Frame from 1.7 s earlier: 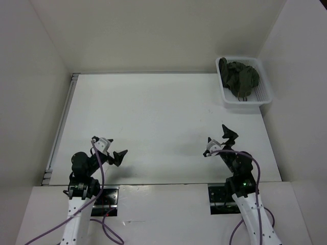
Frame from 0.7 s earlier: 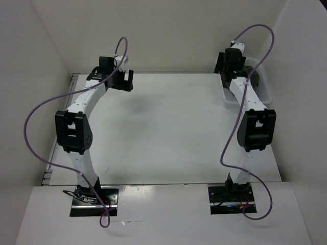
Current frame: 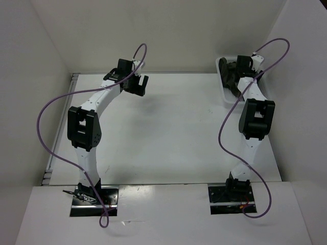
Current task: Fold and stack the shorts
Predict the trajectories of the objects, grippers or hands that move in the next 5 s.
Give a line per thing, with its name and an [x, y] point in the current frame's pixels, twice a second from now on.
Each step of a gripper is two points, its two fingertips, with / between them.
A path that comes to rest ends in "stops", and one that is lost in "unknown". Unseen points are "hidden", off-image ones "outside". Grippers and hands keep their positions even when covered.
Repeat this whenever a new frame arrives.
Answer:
dark green shorts: [239, 78] [238, 78] [236, 79] [232, 75] [199, 47] [152, 68] [134, 110] [134, 110] [134, 110] [135, 110] [133, 105]
robot's left gripper: [131, 89]/[145, 93] [132, 89]/[146, 94] [133, 91]/[146, 96] [134, 90]/[147, 95] [133, 79]/[147, 84] [85, 73]/[105, 75] [87, 99]/[106, 101] [89, 110]/[104, 110] [93, 112]/[106, 110] [103, 115]/[106, 115] [103, 110]/[103, 110]
robot's right gripper: [241, 77]/[254, 84] [242, 85]/[242, 85] [233, 83]/[233, 83] [232, 65]/[232, 65] [219, 9]/[219, 9] [153, 34]/[153, 34] [164, 89]/[178, 85] [130, 103]/[140, 94] [132, 109]/[142, 100] [131, 112]/[139, 103] [140, 101]/[140, 101]

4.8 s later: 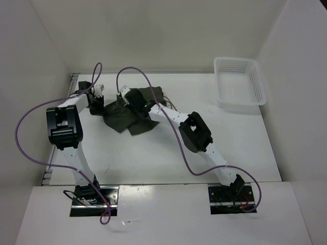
dark green shorts: [135, 110] [133, 95] [145, 72] [151, 127] [156, 139] [158, 144] [158, 144] [158, 144] [159, 133] [163, 113] [163, 113]
robot's left gripper: [106, 115]/[106, 115] [87, 63]/[87, 63] [86, 69]/[86, 69] [102, 127]/[102, 127] [103, 150]/[113, 152] [114, 101]/[129, 104] [134, 94]/[146, 98] [140, 101]/[148, 102] [132, 96]/[132, 96] [116, 81]/[129, 83] [114, 96]/[124, 97]
robot's right gripper: [138, 108]/[138, 107] [161, 45]/[161, 45] [176, 49]/[176, 49] [182, 149]/[182, 149] [183, 171]/[183, 160] [182, 124]/[194, 116] [196, 120]/[209, 119] [195, 128]/[204, 128] [194, 99]/[195, 99] [186, 88]/[200, 88] [193, 114]/[205, 114]

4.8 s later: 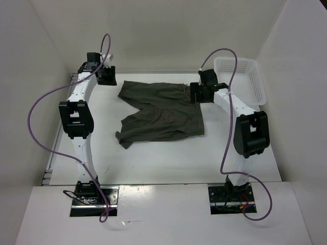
dark green shorts: [163, 113] [163, 113] [163, 113] [163, 113] [162, 112] [162, 112] [162, 112] [162, 112] [161, 112] [159, 112] [157, 108]
robot's left gripper: [110, 84]/[117, 85] [122, 97]/[133, 99] [128, 86]/[131, 87] [130, 78]/[139, 80] [118, 68]/[129, 70] [121, 84]/[125, 85] [124, 93]/[128, 93] [120, 91]/[129, 91] [120, 125]/[131, 125] [120, 118]/[129, 119] [126, 111]/[126, 111]
robot's right gripper: [192, 102]/[205, 101] [192, 117]/[204, 117] [195, 121]/[199, 121] [195, 121]/[197, 121] [194, 121]/[197, 121] [194, 121]/[197, 121] [194, 122]/[197, 121] [193, 118]/[204, 117] [192, 133]/[204, 131] [192, 134]/[200, 134] [195, 132]/[195, 132]

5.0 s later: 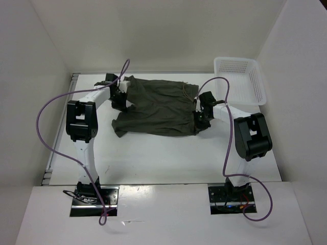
dark green shorts: [157, 108] [155, 105] [155, 105] [155, 105] [154, 93] [155, 100] [156, 120] [153, 99] [146, 54] [150, 97] [153, 122]
robot's left gripper: [126, 111]/[126, 111] [111, 104]/[124, 105] [109, 120]/[118, 120] [119, 127]/[119, 127] [99, 51]/[99, 51] [98, 79]/[98, 79] [102, 136]/[102, 136] [99, 97]/[99, 97] [87, 42]/[87, 42] [106, 132]/[106, 132] [100, 152]/[109, 151]
robot's right gripper: [195, 132]/[195, 132] [193, 130]/[193, 130] [193, 129]/[193, 129] [193, 129]/[193, 129] [188, 55]/[188, 55] [196, 85]/[196, 85] [194, 138]/[194, 138] [181, 97]/[181, 97] [181, 45]/[181, 45] [185, 139]/[185, 139] [197, 153]/[199, 143]

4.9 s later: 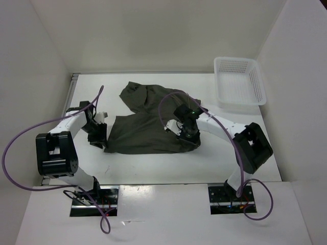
robot's left gripper: [103, 148]/[108, 147] [104, 113]/[112, 112] [119, 118]/[127, 119] [126, 119]/[126, 119] [116, 111]/[116, 111] [110, 110]/[119, 110] [120, 88]/[130, 90] [121, 93]/[129, 94] [124, 99]/[124, 99] [115, 109]/[116, 109] [118, 65]/[129, 67]
robot's right gripper: [193, 144]/[193, 144] [197, 141]/[204, 128] [190, 141]/[201, 135] [194, 145]/[195, 145] [193, 146]/[193, 146] [185, 135]/[192, 131] [177, 96]/[183, 94] [184, 92]/[190, 91] [186, 99]/[193, 98] [190, 99]/[191, 99] [188, 94]/[193, 92]

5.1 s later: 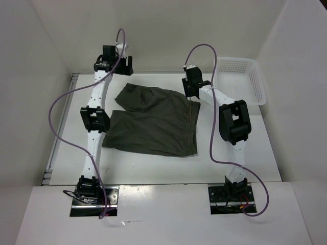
dark green shorts: [153, 122] [153, 122] [153, 122] [153, 123] [159, 114] [158, 107] [158, 107] [164, 118] [164, 129] [163, 138] [163, 142]
robot's left gripper: [122, 70]/[133, 72] [126, 83]/[136, 85] [128, 86]/[134, 87] [132, 87]/[132, 87] [131, 83]/[131, 83] [123, 61]/[123, 61] [129, 67]/[129, 67] [126, 83]/[126, 83] [122, 116]/[123, 116] [118, 117]/[118, 117] [114, 124]/[120, 126]
robot's right gripper: [189, 94]/[194, 92] [190, 100]/[198, 98] [191, 101]/[202, 98] [188, 107]/[197, 104] [196, 97]/[196, 97] [198, 88]/[198, 88] [197, 98]/[197, 98] [199, 101]/[199, 101] [184, 129]/[184, 129] [191, 135]/[191, 135] [184, 158]/[182, 139]

